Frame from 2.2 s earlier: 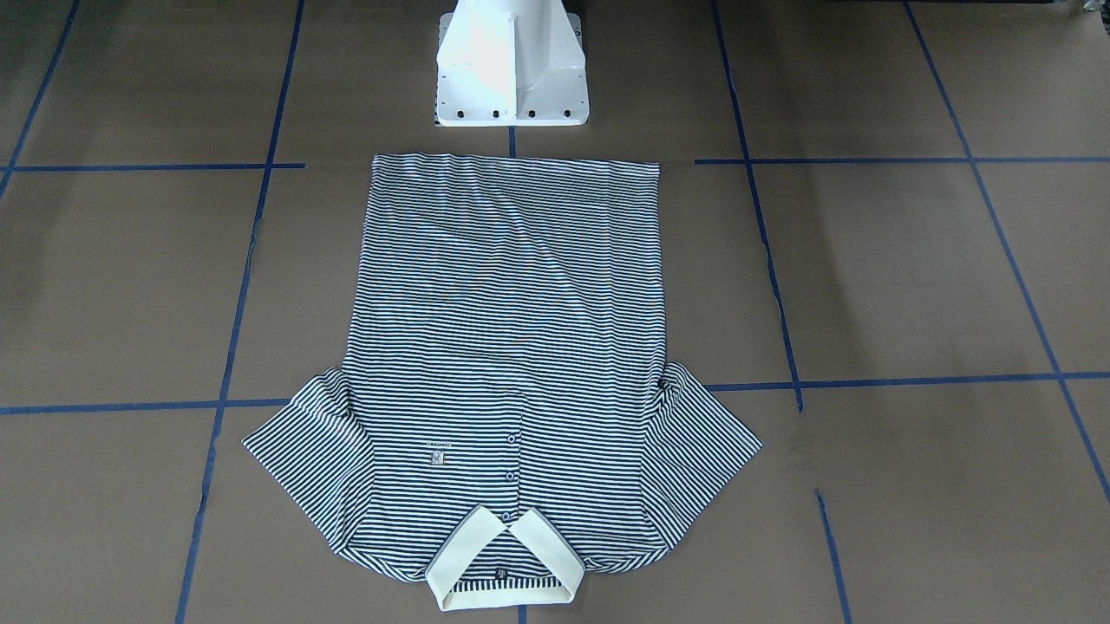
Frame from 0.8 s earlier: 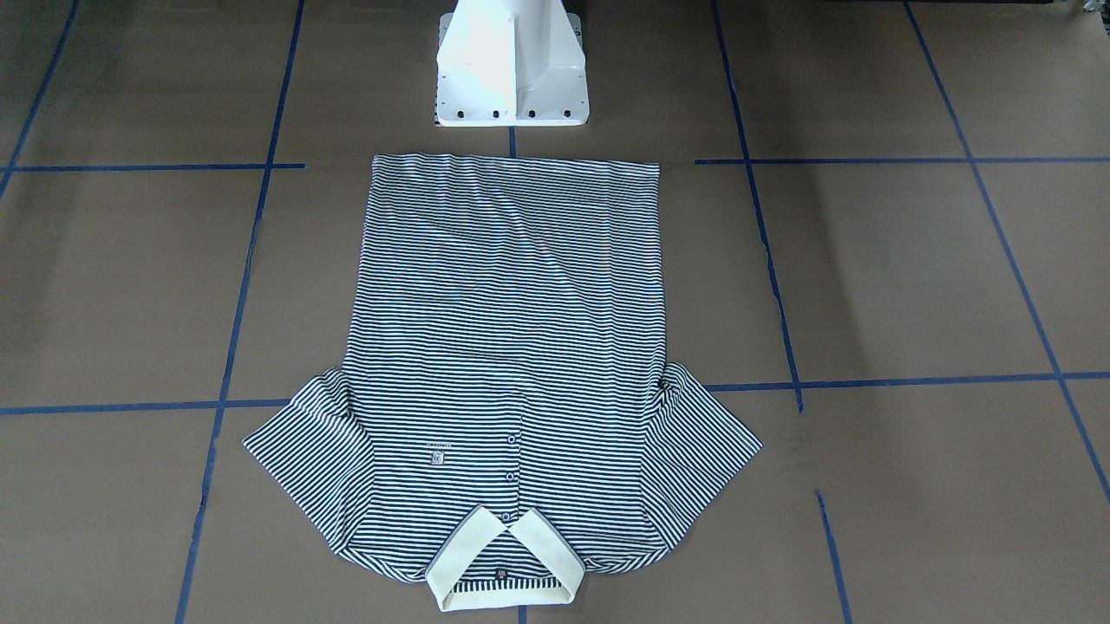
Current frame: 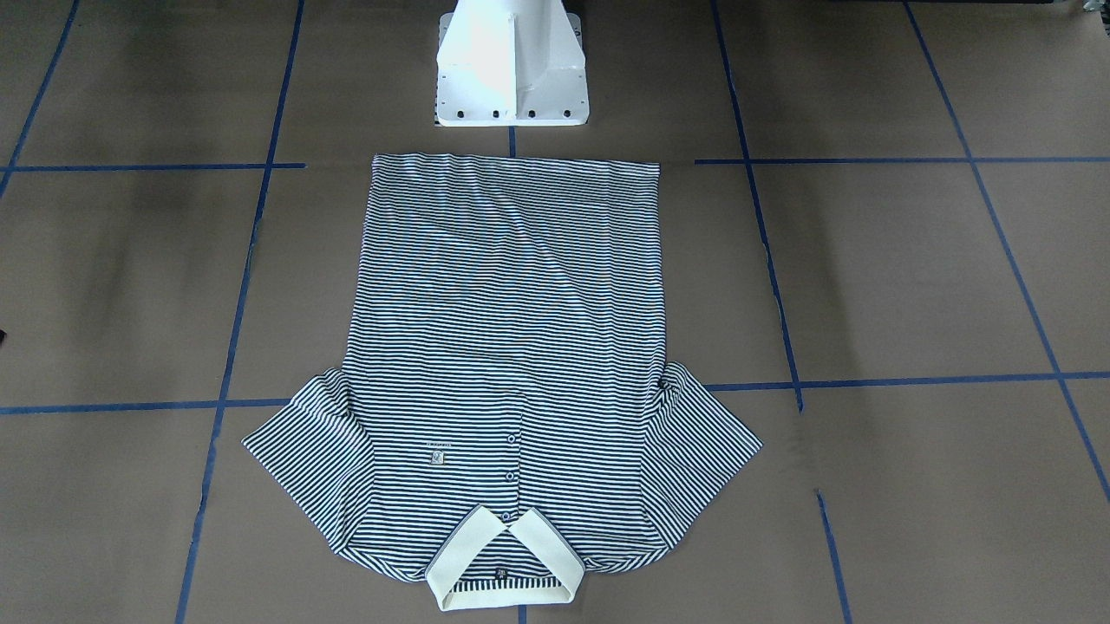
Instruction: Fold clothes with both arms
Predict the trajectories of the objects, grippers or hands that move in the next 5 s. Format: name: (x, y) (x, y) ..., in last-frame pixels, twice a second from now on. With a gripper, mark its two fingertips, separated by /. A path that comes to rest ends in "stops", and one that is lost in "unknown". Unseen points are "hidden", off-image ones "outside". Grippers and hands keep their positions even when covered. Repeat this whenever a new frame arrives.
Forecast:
robot's right gripper: outside (210, 424)/(140, 429) (266, 448)/(222, 449) (276, 444)/(237, 444) (279, 441)/(242, 440) (274, 444)/(250, 444) (277, 453)/(277, 453) (355, 449)/(355, 449) (437, 449)/(436, 449) (454, 456)/(433, 450) (456, 458)/(388, 446)

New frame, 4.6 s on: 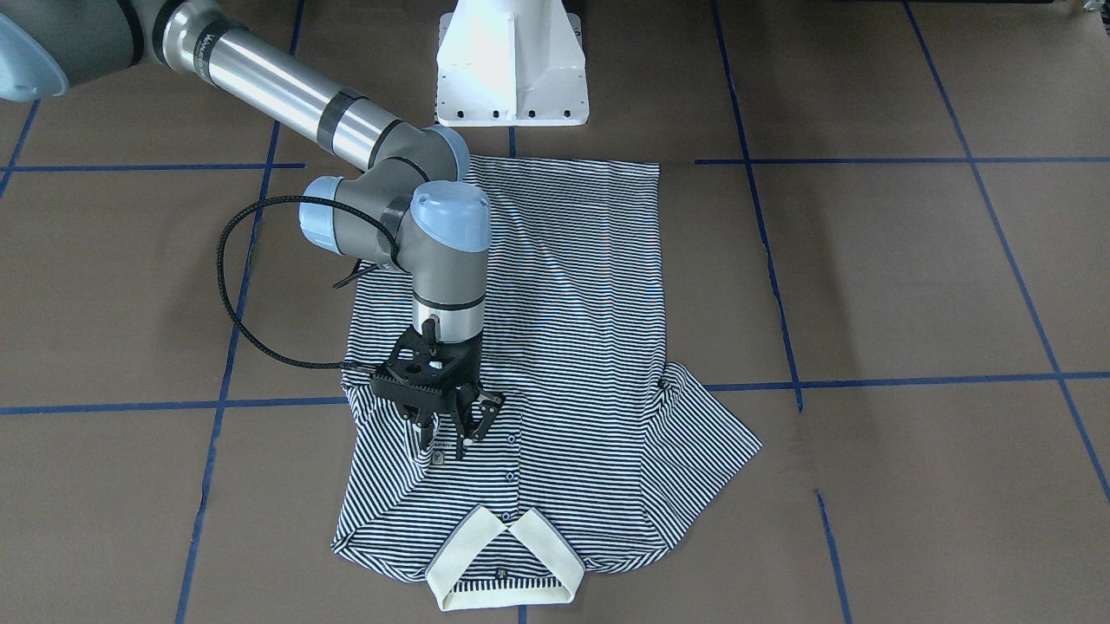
robot's left gripper: outside outside/(1097, 300) (1008, 404)/(934, 367) (875, 439)/(801, 416) (805, 441)/(745, 434) (782, 449)/(736, 446) (773, 453)/(742, 451) (770, 451)/(740, 450) (767, 450)/(741, 449) (758, 450)/(751, 449) (737, 448)/(736, 448)
robot's right gripper: (460, 456)/(430, 448) (448, 458)/(376, 447) (348, 454)/(265, 455) (189, 447)/(103, 462) (119, 421)/(39, 441) (113, 420)/(33, 440) stops

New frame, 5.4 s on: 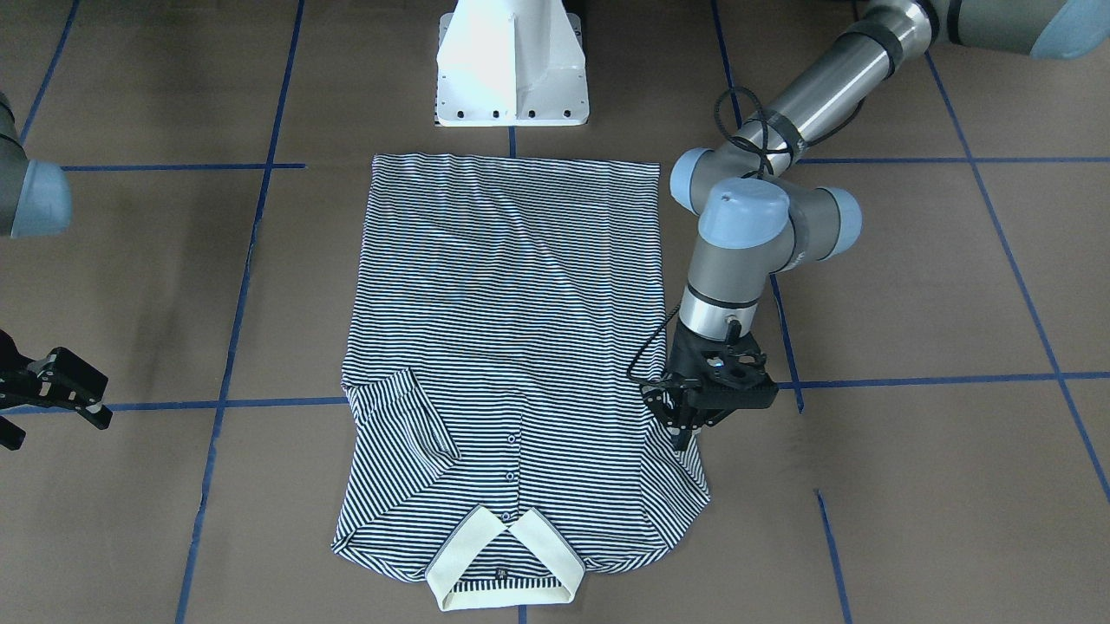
robot's left gripper: (683, 447)/(683, 447) (592, 429)/(592, 429) (585, 415)/(549, 417) (603, 375)/(535, 368) (625, 284)/(562, 264) (647, 222)/(591, 203) (653, 186)/(622, 181) (668, 179)/(639, 175) (665, 174)/(640, 171) (657, 170)/(641, 168) (646, 168)/(645, 168)
robot's right gripper: (107, 424)/(27, 443) (108, 424)/(28, 443) (108, 424)/(29, 443) (154, 400)/(80, 416) (282, 270)/(221, 281) (352, 176)/(303, 181) (368, 157)/(328, 159) stops

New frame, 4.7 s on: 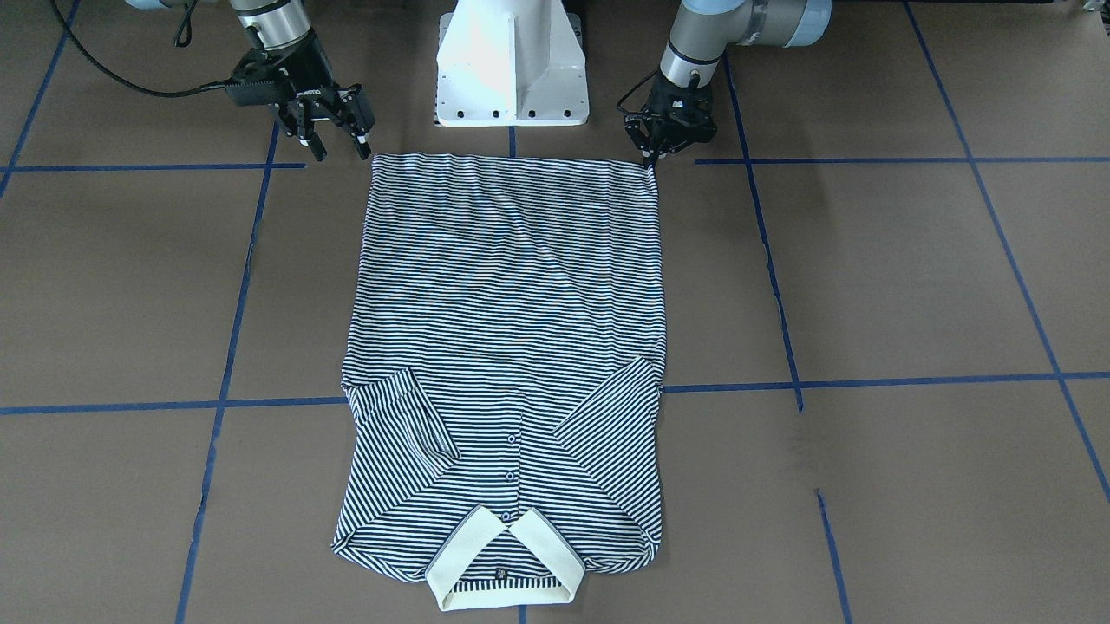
striped polo shirt with white collar: (505, 376) (505, 376) (505, 376) (505, 376) (505, 376) (502, 366) (500, 353) (497, 343) (496, 337) (495, 330) (496, 345)
robot's left gripper: (648, 169)/(646, 168) (643, 166)/(643, 166) (633, 160)/(632, 160) (628, 159)/(627, 158) (627, 158)/(626, 158) (627, 158)/(626, 158) (622, 149)/(621, 149) (630, 65)/(629, 65) (636, 78)/(635, 78) (673, 178)/(672, 178) (675, 284)/(674, 284)
robot's right gripper: (368, 157)/(327, 159) (377, 154)/(337, 156) (394, 158)/(365, 155) (392, 170)/(364, 166) (393, 170)/(368, 166) (390, 168)/(376, 165) (378, 158)/(377, 158) (343, 79)/(342, 79) (322, 62)/(321, 62) (324, 147)/(324, 147) (312, 267)/(311, 267)

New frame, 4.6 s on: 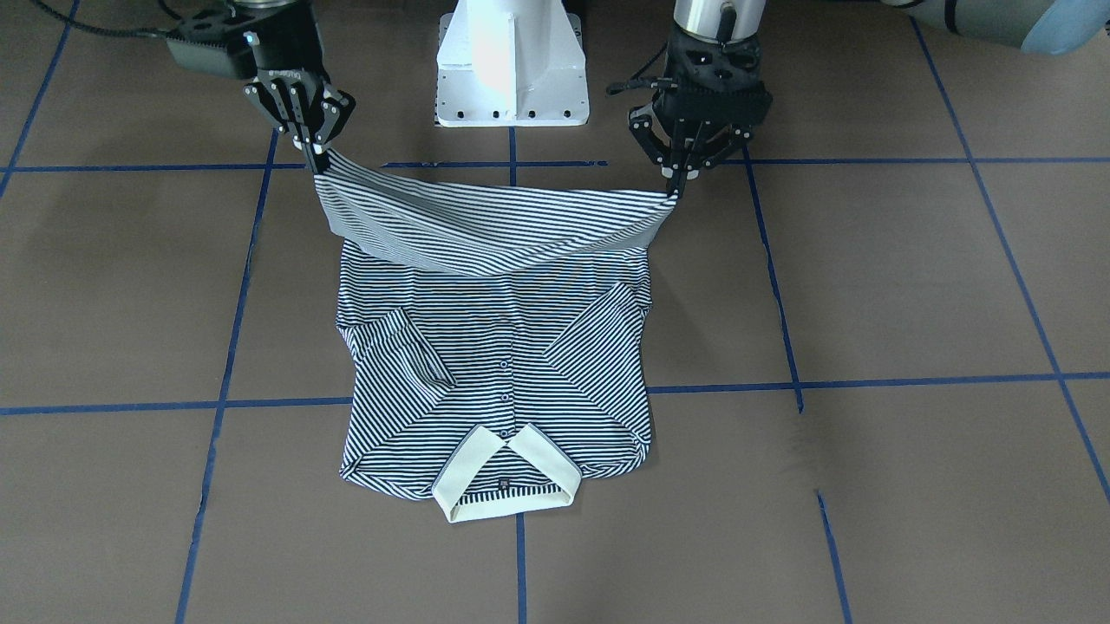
striped polo shirt with white collar: (494, 329) (496, 347) (498, 366) (499, 380) stops
robot's left gripper: (675, 195)/(674, 195) (672, 299)/(671, 299) (670, 378)/(669, 378) (680, 422)/(679, 422) (688, 425)/(669, 422) (711, 377)/(647, 362) (693, 293)/(637, 278) (652, 269)/(630, 265) (649, 268)/(631, 265) (650, 270)/(633, 267) (642, 269)/(642, 269)
robot's right gripper: (322, 166)/(321, 166) (313, 286)/(312, 286) (338, 397)/(337, 396) (337, 439)/(336, 439) (329, 443)/(327, 443) (320, 451)/(273, 442) (309, 436)/(240, 427) stops

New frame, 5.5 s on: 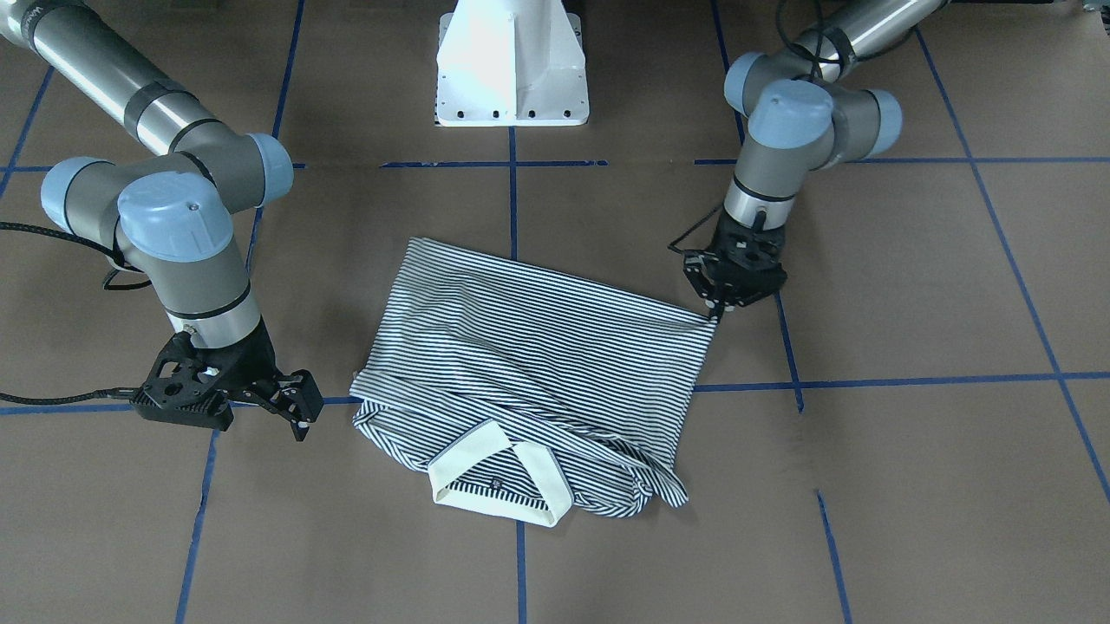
striped polo shirt with white collar: (536, 380) (625, 428) (660, 447) (675, 454) (675, 454) (675, 454) (675, 454) (615, 438) (561, 423) (550, 417) (539, 411)
robot's left gripper: (716, 323)/(715, 323) (828, 480)/(826, 479) (871, 558)/(862, 557) (924, 557)/(851, 536) (929, 551)/(848, 527) (928, 549)/(848, 526) (927, 547)/(846, 523) (924, 539)/(843, 515) (912, 534)/(832, 509) (901, 524)/(823, 498) (898, 521)/(820, 495)
robot's right gripper: (302, 435)/(233, 426) (309, 434)/(240, 425) (330, 431)/(263, 420) (428, 437)/(383, 420) (526, 450)/(489, 433) (545, 443)/(512, 428) (529, 437)/(524, 434) (497, 418)/(493, 416) (421, 359)/(418, 358) (407, 338)/(396, 335) (449, 310)/(392, 304)

